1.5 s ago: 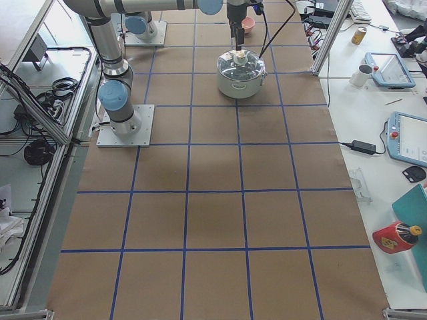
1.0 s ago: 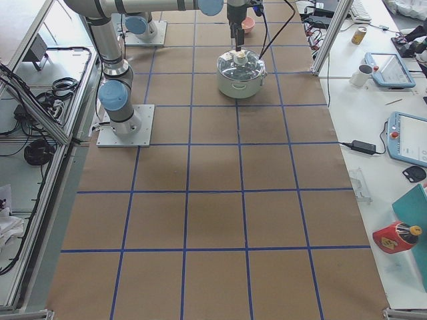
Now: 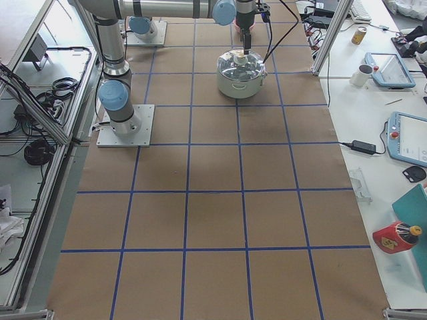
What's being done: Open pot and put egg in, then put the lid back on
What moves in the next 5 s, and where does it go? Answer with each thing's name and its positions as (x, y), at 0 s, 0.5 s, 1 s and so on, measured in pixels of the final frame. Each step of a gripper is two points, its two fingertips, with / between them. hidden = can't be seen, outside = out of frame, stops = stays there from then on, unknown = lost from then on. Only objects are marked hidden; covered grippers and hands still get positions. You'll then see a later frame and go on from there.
glass pot lid: (241, 64) (241, 64) (241, 64) (241, 64) (241, 64) (241, 63) (241, 62) (243, 66) (246, 75) (250, 83) (251, 86)
robot's left gripper: outside/(242, 4) (246, 1)/(246, 9) (248, 8)/(248, 17) (246, 13)/(246, 21) (244, 18)/(244, 26) (241, 22)/(241, 29) (240, 24)/(239, 31) (241, 24)/(240, 31) (241, 26)/(241, 33) (242, 28)/(241, 32) (244, 22)/(244, 26)
robot's right gripper: (243, 42)/(246, 54) (244, 44)/(245, 56) (242, 49)/(243, 61) (240, 53)/(240, 64) (240, 55)/(240, 63) (242, 55)/(242, 63) (242, 55)/(242, 61) (243, 52)/(244, 59) (248, 62)/(250, 69) (250, 72)/(253, 80) (250, 76)/(254, 83)

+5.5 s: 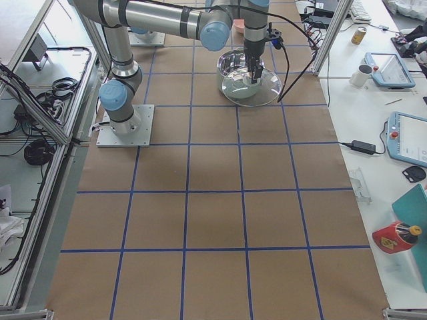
glass pot lid: (252, 87) (252, 87) (252, 88) (251, 88) (251, 88) (251, 89) (251, 88) (250, 87) (250, 84) (247, 73) (245, 67)
robot's left gripper: (247, 11)/(247, 15) (250, 19)/(251, 23) (247, 38)/(247, 43) (247, 52)/(248, 57) (244, 62)/(245, 67) (241, 67)/(242, 72) (240, 69)/(241, 74) (241, 66)/(242, 73) (241, 47)/(241, 56) (246, 17)/(247, 25) outside
robot's right gripper: (251, 76)/(254, 83) (251, 76)/(254, 83) (251, 76)/(254, 84) (251, 77)/(254, 84) (251, 77)/(254, 85) (250, 78)/(254, 85) (250, 78)/(253, 85) (249, 78)/(253, 85) (250, 75)/(253, 82) (248, 63)/(250, 71) (242, 51)/(243, 58)

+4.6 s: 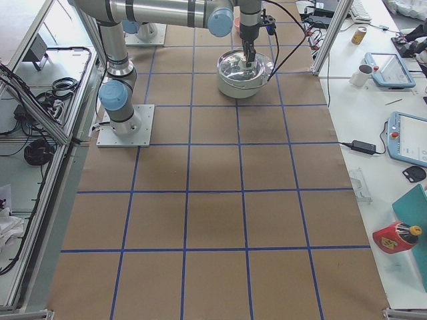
glass pot lid: (246, 70) (244, 65) (242, 61) (241, 60) (241, 62) stops
robot's left gripper: (247, 9)/(249, 16) outside outside stops
robot's right gripper: (247, 60)/(249, 67) (241, 49)/(242, 55) (240, 48)/(241, 54) (242, 51)/(243, 57) (241, 54)/(243, 60) stops

